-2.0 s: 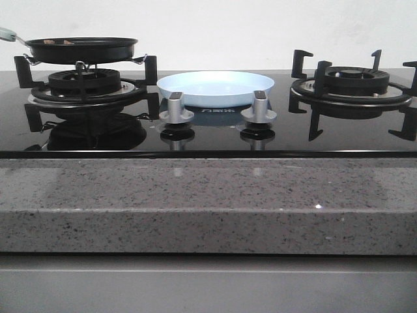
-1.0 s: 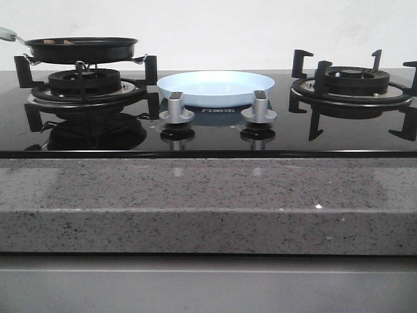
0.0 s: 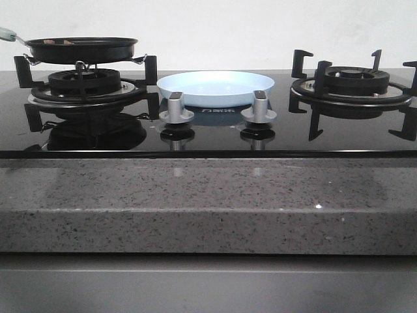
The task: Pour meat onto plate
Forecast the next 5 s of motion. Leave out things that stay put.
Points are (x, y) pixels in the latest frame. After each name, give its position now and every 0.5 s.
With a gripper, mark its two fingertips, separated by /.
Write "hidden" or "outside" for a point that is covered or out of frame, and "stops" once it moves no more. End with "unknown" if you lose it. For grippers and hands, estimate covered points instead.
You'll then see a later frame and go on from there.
light blue plate: (216, 88) (216, 88) (216, 88) (216, 88) (216, 88) (216, 88) (216, 88) (214, 89) (216, 87) (219, 49) (230, 45)
robot's right gripper: outside outside outside outside (309, 16)/(332, 23) (263, 53)/(283, 58) (252, 76)/(270, 80) (255, 83)/(267, 86) (259, 83)/(261, 83) (266, 21)/(268, 22) (285, 28)/(287, 28)

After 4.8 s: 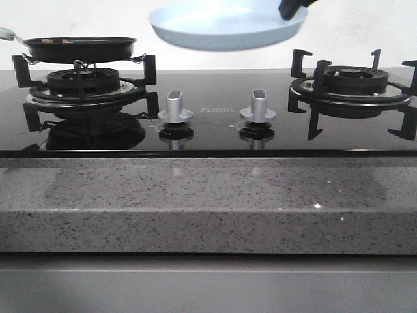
light blue plate: (228, 23) (233, 76) (235, 88) stops
black frying pan: (79, 50) (79, 50) (79, 50) (79, 50) (79, 50) (79, 50) (79, 50) (79, 50) (79, 48) (83, 19) (139, 12)
brown meat slices: (61, 44) (61, 44) (61, 44) (61, 44) (61, 44) (61, 44) (61, 44) (61, 44) (62, 43) (68, 14) (141, 9)
robot's right gripper: (282, 10)/(284, 10) (290, 65)/(292, 65) stops

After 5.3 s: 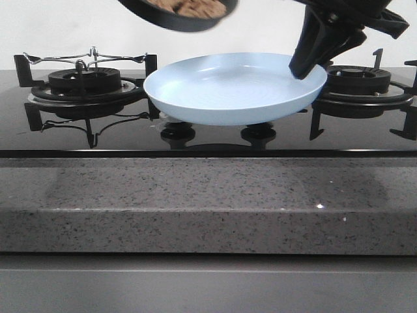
black frying pan: (177, 8) (212, 12) (215, 9) (187, 7) (158, 4) (100, 11) (85, 38) (83, 47) stops
brown meat slices: (190, 6) (212, 17) (225, 67) (227, 75) (229, 83) stops

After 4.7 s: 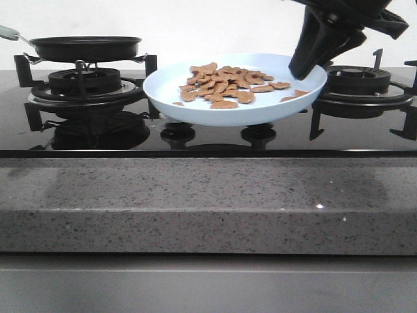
light blue plate: (235, 89) (235, 89) (235, 89) (234, 83) (233, 49) (220, 53) (219, 87) (218, 91) stops
brown meat slices: (229, 85) (229, 85) (229, 85) (229, 78) (228, 46) (216, 50) (216, 83) (216, 89) stops
robot's right gripper: (291, 66)/(293, 67) (291, 66)/(293, 67) (291, 66)/(293, 67) (291, 66)/(293, 67) (288, 45)/(290, 46) (269, 41)/(270, 42) (263, 75)/(265, 76) (260, 38)/(278, 44) outside outside outside

